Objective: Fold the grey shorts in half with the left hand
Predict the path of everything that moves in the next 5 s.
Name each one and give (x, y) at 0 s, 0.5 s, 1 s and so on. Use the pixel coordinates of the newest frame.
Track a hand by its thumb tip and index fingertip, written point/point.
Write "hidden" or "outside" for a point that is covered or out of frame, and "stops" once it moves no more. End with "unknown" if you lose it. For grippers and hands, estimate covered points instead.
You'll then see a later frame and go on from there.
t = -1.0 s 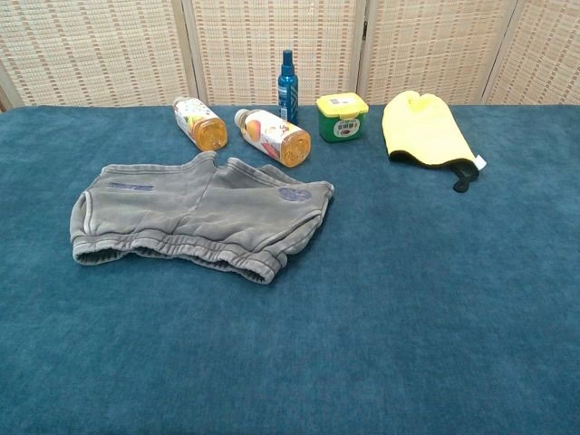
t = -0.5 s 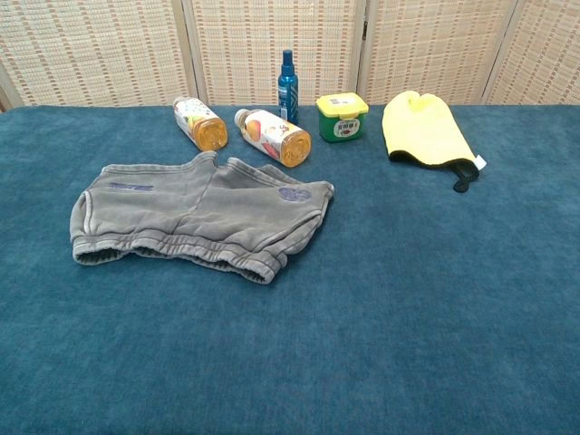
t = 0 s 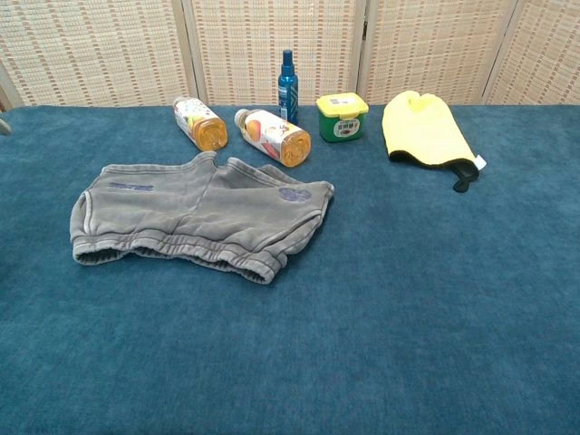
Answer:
grey shorts: (198, 216) (198, 216) (198, 216) (198, 216) (198, 216) (199, 216) (199, 216) (203, 216) (203, 217) (179, 220) (101, 234)
left robot hand: (0, 188)/(10, 133) (47, 197)/(89, 150) (54, 215)/(99, 174) (51, 226)/(95, 188) (80, 221)/(130, 187) (90, 220)/(130, 195) (80, 229)/(118, 200) (97, 226)/(115, 208) (96, 225)/(108, 209) (54, 224)/(64, 205) outside

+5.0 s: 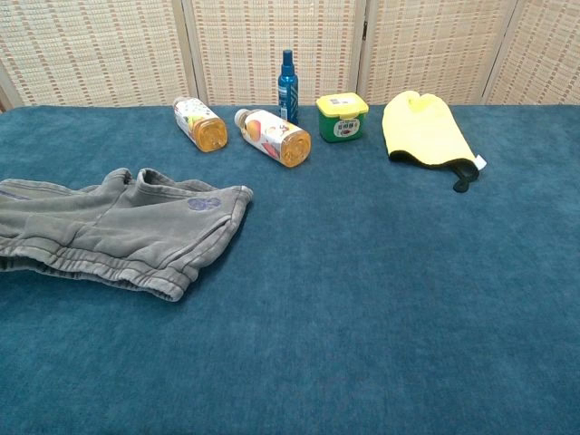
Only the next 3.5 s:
grey shorts: (101, 234) (122, 230) (157, 228) (168, 231) (171, 229) stops
left robot hand: outside (32, 205)/(50, 185) (126, 194)/(145, 178) (172, 216)/(198, 196) (177, 232)/(225, 201) (183, 251)/(236, 226) (127, 225)/(180, 170) (63, 208)/(109, 144)

